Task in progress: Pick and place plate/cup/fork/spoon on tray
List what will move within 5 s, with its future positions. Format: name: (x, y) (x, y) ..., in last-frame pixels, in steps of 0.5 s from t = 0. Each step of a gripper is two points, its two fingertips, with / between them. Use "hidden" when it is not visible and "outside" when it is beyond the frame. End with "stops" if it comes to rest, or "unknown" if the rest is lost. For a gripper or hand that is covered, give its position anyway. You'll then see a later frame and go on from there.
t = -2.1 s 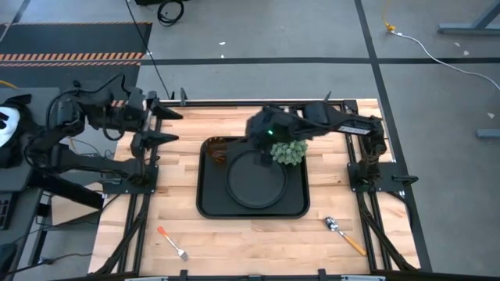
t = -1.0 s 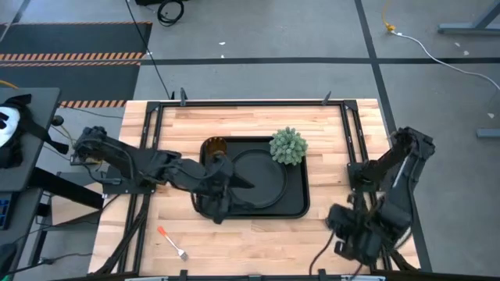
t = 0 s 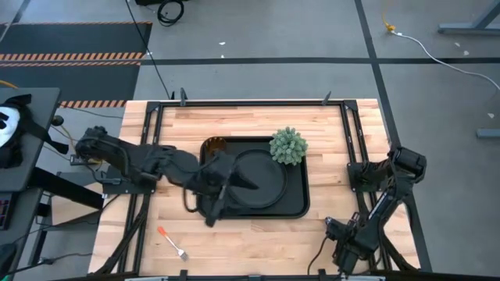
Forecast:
spoon with orange handle: (345, 237) (345, 237) hidden hidden (255, 178) (255, 169) (256, 169) (257, 169) (255, 169) (252, 170) (207, 187)
robot's left gripper: (257, 187)/(252, 209) (246, 185)/(243, 209) (231, 177)/(236, 197) (190, 165)/(197, 175) (205, 174)/(207, 184) (217, 155)/(226, 167) (242, 148)/(252, 160) (248, 154)/(256, 168) (250, 143)/(256, 151) (250, 151)/(250, 151) (210, 172)/(210, 173)
robot's right gripper: (347, 246)/(353, 235) (343, 244)/(348, 236) (339, 237)/(340, 235) (294, 214)/(295, 212) (255, 181)/(256, 179) (254, 172)/(256, 170) (256, 168)/(258, 166) (258, 172)/(260, 169) (258, 170)/(259, 168) (254, 173)/(258, 169) (249, 176)/(259, 165)

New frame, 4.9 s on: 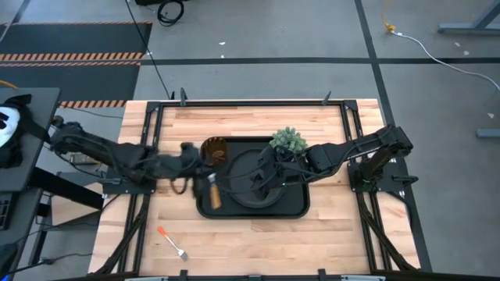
spoon with orange handle: (212, 184) (187, 196) (197, 192) (202, 181) (205, 184) (205, 183) (209, 188) stops
robot's left gripper: (219, 167)/(220, 168) (193, 178)/(193, 179) (200, 175)/(200, 175) (207, 164)/(207, 164) (211, 168)/(211, 169) (210, 164)/(212, 169) (210, 166)/(212, 174) (216, 161)/(218, 170) (209, 181)/(210, 189) (175, 229)/(170, 238) (168, 243)/(161, 249)
robot's right gripper: (250, 179)/(259, 167) (248, 170)/(258, 160) (247, 164)/(257, 153) (242, 157)/(250, 146) (242, 158)/(249, 146) (242, 162)/(249, 150) (243, 159)/(249, 147) (244, 159)/(249, 147) (245, 166)/(251, 154) (247, 169)/(254, 158) (256, 181)/(262, 168)

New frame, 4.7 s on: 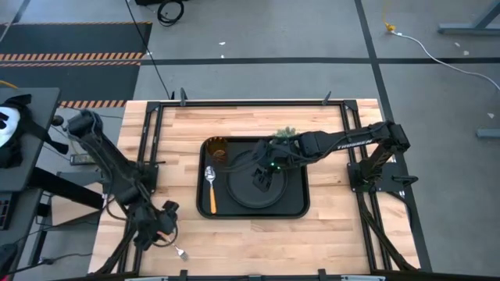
fork with red-orange handle: (173, 244) (173, 244) (173, 244) (174, 244) (179, 244) hidden (216, 191) (221, 186) (220, 187) stops
robot's left gripper: (172, 233)/(166, 241) (175, 242)/(170, 248) (173, 239)/(168, 245) (174, 247)/(172, 250) (184, 244)/(184, 244) (219, 214)/(219, 214) (218, 186)/(218, 186) (222, 183)/(222, 183) (221, 185)/(221, 185) (219, 186)/(219, 186) (217, 187)/(217, 187)
robot's right gripper: (252, 175)/(258, 163) (256, 184)/(262, 171) (258, 185)/(263, 172) (259, 190)/(265, 177) (286, 188)/(291, 175) (297, 167)/(299, 156) (309, 171)/(307, 160) (312, 170)/(310, 159) stops

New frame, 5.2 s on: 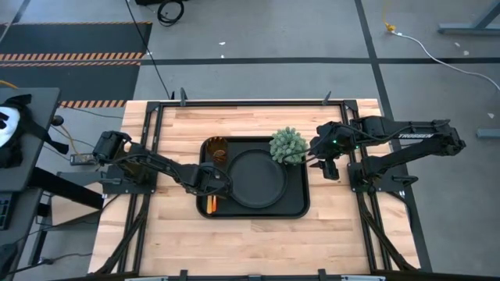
robot's left gripper: (216, 188)/(217, 188) (218, 190)/(222, 191) (226, 191)/(232, 190) (236, 188)/(241, 188) (237, 193)/(247, 196) (226, 188)/(228, 198) (216, 157)/(215, 163) (215, 149)/(215, 155) (213, 152)/(212, 158) (209, 138)/(207, 145) (176, 128)/(172, 136)
robot's right gripper: (310, 167)/(308, 156) (310, 169)/(308, 158) (318, 165)/(314, 152) (320, 160)/(320, 159) (314, 152)/(313, 151) (298, 137)/(298, 137) (288, 138)/(288, 137) (286, 140)/(286, 138) (286, 136)/(286, 134) (294, 128)/(293, 127) (314, 120)/(313, 119)

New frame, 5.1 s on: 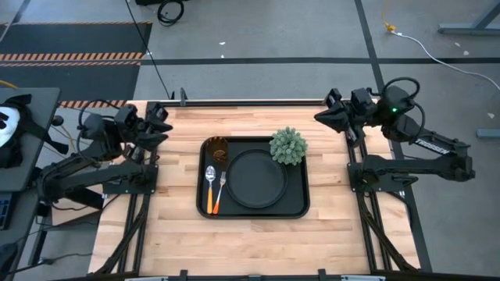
robot's left gripper: (173, 127)/(169, 135) (161, 135)/(156, 144) (177, 121)/(175, 129) (163, 130)/(159, 139) (147, 130)/(144, 139) (166, 140)/(163, 148) (177, 144)/(173, 150) (188, 150)/(186, 157) (196, 155)/(195, 162) (199, 165)/(198, 172) (199, 162)/(199, 168)
robot's right gripper: (316, 118)/(315, 116) (335, 105)/(334, 103) (352, 112)/(352, 110) (349, 106)/(348, 105) (340, 111)/(339, 110) (362, 120)/(361, 119) (340, 127)/(340, 126) (323, 136)/(323, 135) (314, 142)/(314, 141) (311, 147)/(311, 145) (311, 147)/(311, 145)

